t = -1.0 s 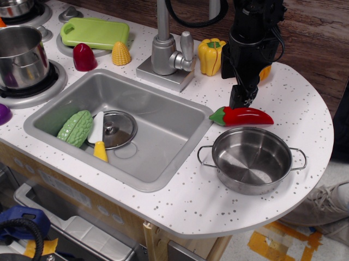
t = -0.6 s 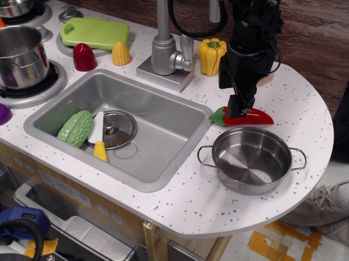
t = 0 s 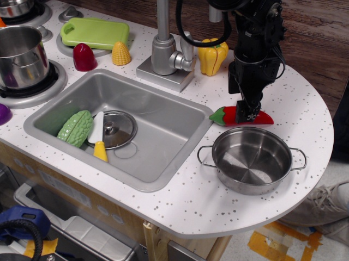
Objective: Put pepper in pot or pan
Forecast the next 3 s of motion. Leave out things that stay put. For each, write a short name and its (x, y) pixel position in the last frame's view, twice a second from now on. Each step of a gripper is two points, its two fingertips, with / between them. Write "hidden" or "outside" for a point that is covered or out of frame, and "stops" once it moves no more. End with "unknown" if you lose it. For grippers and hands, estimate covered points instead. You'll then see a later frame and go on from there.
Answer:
red chili pepper: (242, 116) (241, 115) (238, 110) (230, 90) (236, 103) (241, 133) (245, 157)
black robot gripper: (243, 122)/(233, 93) (237, 128)/(229, 103) (232, 120)/(227, 103) (226, 100)/(222, 84) (234, 115)/(228, 98) (242, 144)/(229, 119) (246, 162)/(224, 129)

